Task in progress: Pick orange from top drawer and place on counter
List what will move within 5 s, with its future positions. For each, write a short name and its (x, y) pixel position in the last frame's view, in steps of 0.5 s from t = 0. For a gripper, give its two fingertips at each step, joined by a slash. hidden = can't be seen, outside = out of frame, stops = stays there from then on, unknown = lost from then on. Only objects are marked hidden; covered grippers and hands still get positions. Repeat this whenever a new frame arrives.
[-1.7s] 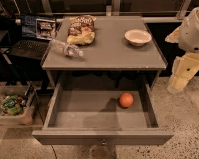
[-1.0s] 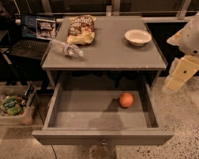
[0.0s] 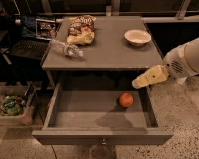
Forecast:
robot gripper: (134, 84)/(164, 64) (127, 84)/(154, 66) (125, 87)/(147, 68) (123, 97)/(144, 79) (122, 105)/(140, 88) (121, 105)/(136, 90) (121, 106)/(135, 91) (120, 105)/(133, 91) (116, 102)/(129, 93) (115, 102)/(128, 93) (114, 102)/(126, 94)

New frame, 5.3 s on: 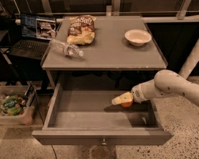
orange: (126, 100) (126, 100) (126, 100) (126, 100) (126, 100) (126, 100) (126, 100) (126, 99) (127, 96) (132, 93) (137, 90)
robot gripper: (113, 102)/(125, 94) (114, 102)/(125, 94) (113, 102)/(125, 95) (115, 102)/(124, 95) (118, 102)/(121, 96) (119, 102)/(121, 96) (119, 102)/(121, 96) (119, 101)/(121, 95) (119, 99)/(122, 93) (124, 96)/(127, 90) (129, 93)/(132, 87)

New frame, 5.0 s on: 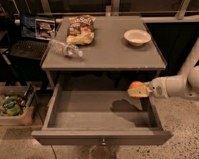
orange: (137, 90) (138, 84) (137, 82) (130, 70) (120, 63) (107, 53) (109, 55) (111, 52) (110, 50) stops
robot gripper: (129, 93)/(132, 87) (129, 87)/(132, 81) (128, 85)/(131, 79) (120, 73)/(124, 68) (111, 66)/(115, 60) (98, 56)/(103, 50) (99, 57)/(104, 51) (101, 54)/(106, 48) (101, 52)/(106, 46) stops

